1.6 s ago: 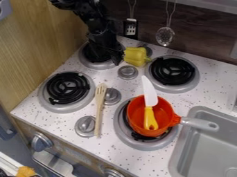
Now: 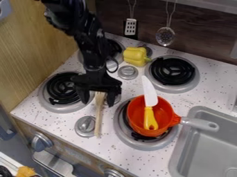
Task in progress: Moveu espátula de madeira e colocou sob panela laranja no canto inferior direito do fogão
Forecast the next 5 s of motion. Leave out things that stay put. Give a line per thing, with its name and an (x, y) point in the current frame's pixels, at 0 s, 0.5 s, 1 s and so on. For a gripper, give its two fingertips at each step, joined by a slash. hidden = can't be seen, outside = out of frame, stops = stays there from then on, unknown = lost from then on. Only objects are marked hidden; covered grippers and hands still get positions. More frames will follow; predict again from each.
wooden slotted spatula: (100, 106) (100, 107) (100, 107) (100, 108) (98, 103) (94, 97) (111, 85) (133, 84) (147, 91) (148, 99) (148, 105)
black robot gripper: (85, 103)/(110, 106) (88, 106)/(109, 108) (90, 108)/(107, 110) (93, 110)/(105, 112) (92, 106)/(102, 107) (90, 99)/(98, 100) (108, 89)/(115, 88) (131, 90)/(137, 85) (146, 98)/(151, 93) (147, 106)/(152, 100) (147, 112)/(152, 106)

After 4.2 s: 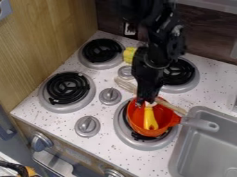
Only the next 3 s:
wooden slotted spatula: (148, 95) (148, 101) (146, 106) (144, 107) stops
black robot gripper: (148, 103)/(152, 97) (147, 108)/(152, 103) (146, 113)/(151, 107) (144, 118)/(155, 105) (130, 106)/(149, 94) (109, 89)/(135, 81) (87, 74)/(116, 74)

